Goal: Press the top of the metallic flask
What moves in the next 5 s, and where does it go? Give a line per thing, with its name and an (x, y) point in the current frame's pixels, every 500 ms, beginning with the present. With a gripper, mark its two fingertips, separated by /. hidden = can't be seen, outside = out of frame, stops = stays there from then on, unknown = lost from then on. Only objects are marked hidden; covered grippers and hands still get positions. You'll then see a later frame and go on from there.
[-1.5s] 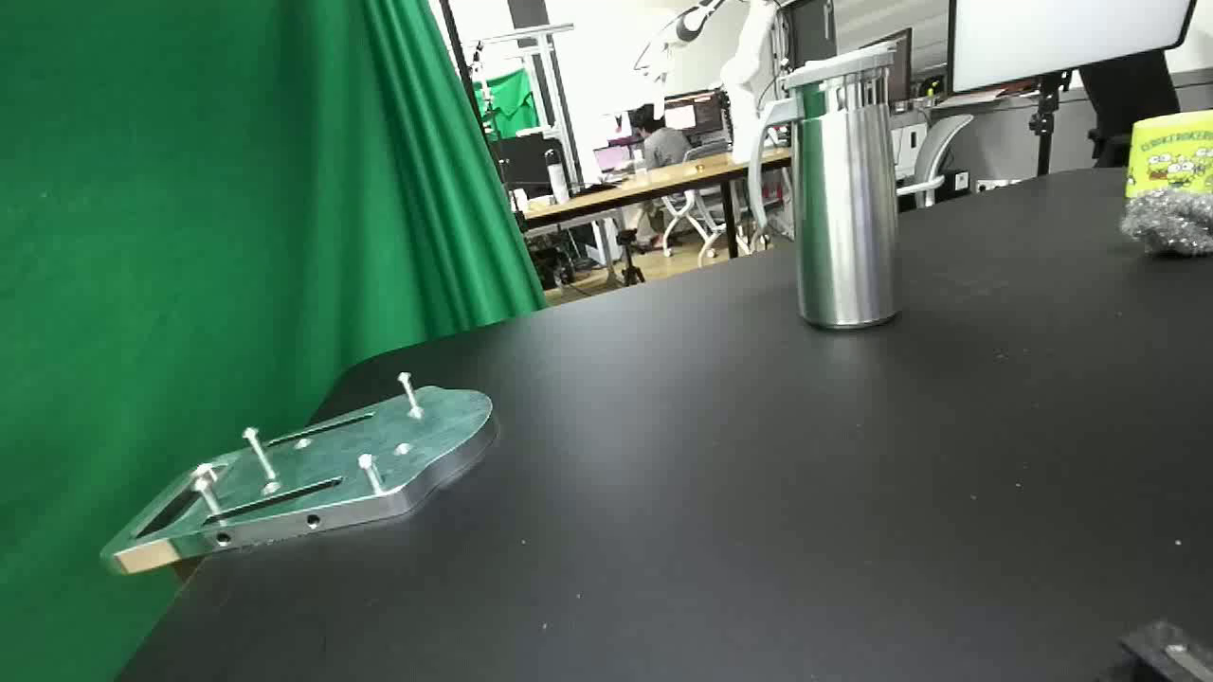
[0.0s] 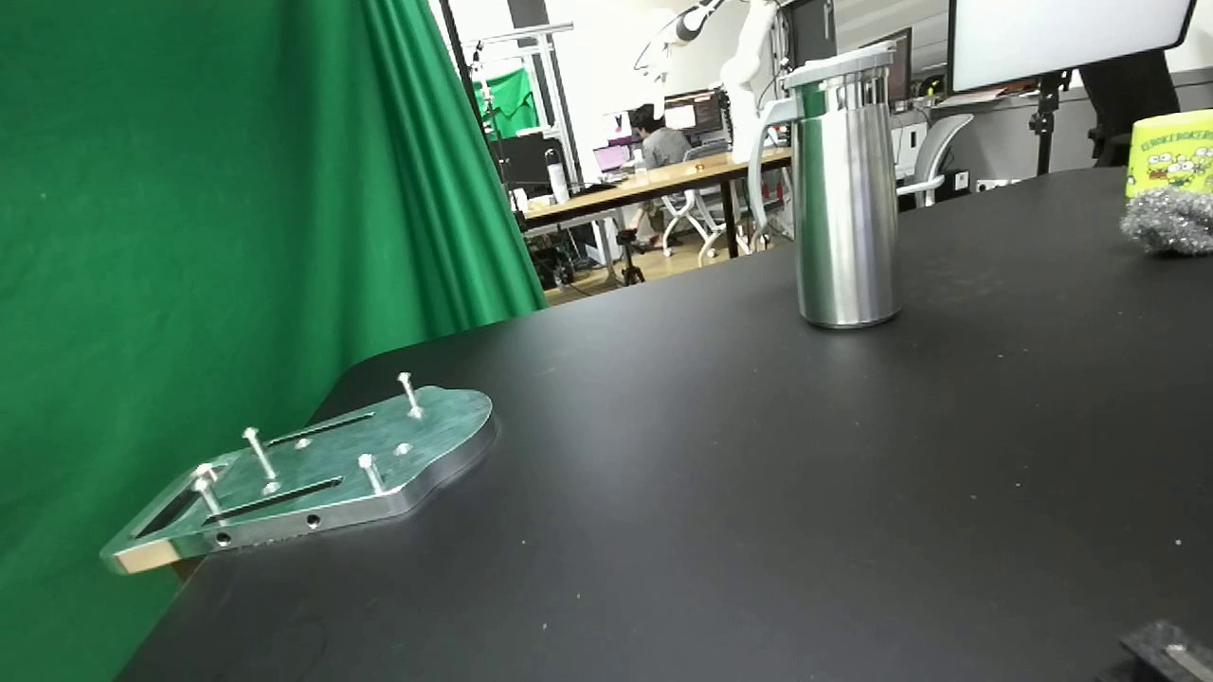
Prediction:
black robot gripper: outside outside outside outside outside outside (824, 25)/(838, 21) (823, 48)/(836, 44) (813, 63)/(826, 61) (811, 64)/(825, 62) (821, 61)/(834, 59)

